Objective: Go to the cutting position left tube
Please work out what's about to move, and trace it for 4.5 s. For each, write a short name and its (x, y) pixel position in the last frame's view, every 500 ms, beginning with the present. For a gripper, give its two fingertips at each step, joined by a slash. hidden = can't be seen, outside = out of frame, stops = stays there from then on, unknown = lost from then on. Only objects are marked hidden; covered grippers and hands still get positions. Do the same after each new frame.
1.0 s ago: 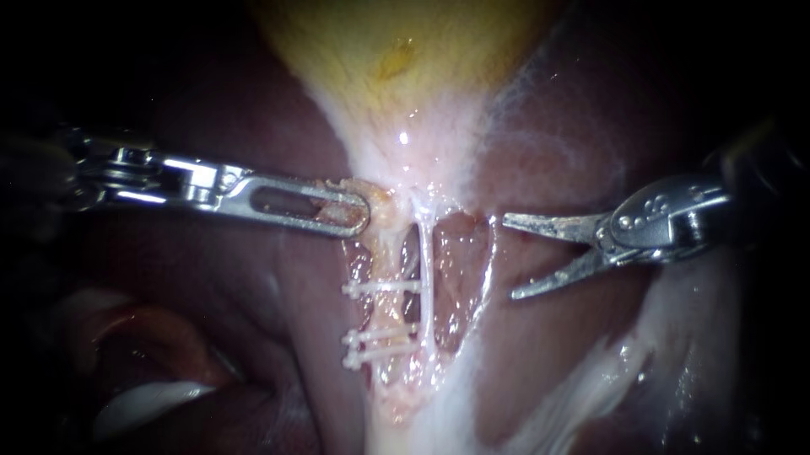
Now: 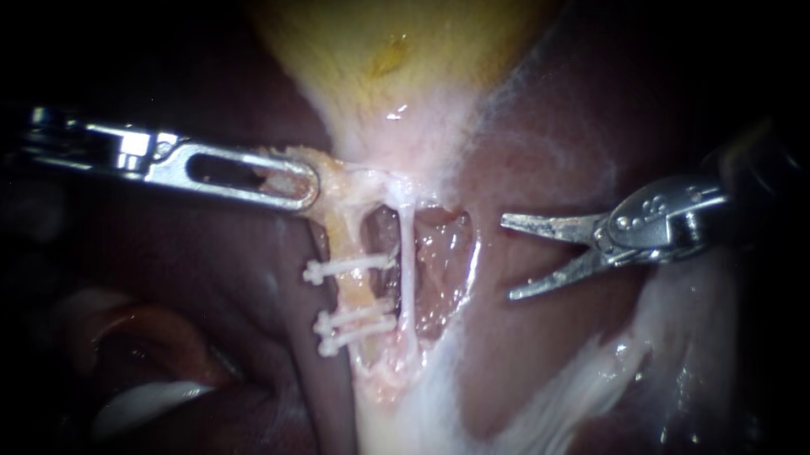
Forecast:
right gripper: (501, 220)/(508, 296) (480, 229)/(485, 302) (421, 240)/(419, 312) (389, 263)/(382, 329) (376, 272)/(364, 331) (367, 282)/(356, 339) (368, 283)/(333, 331) (346, 283)/(313, 332) (311, 279)/(295, 330) (287, 281)/(290, 335)

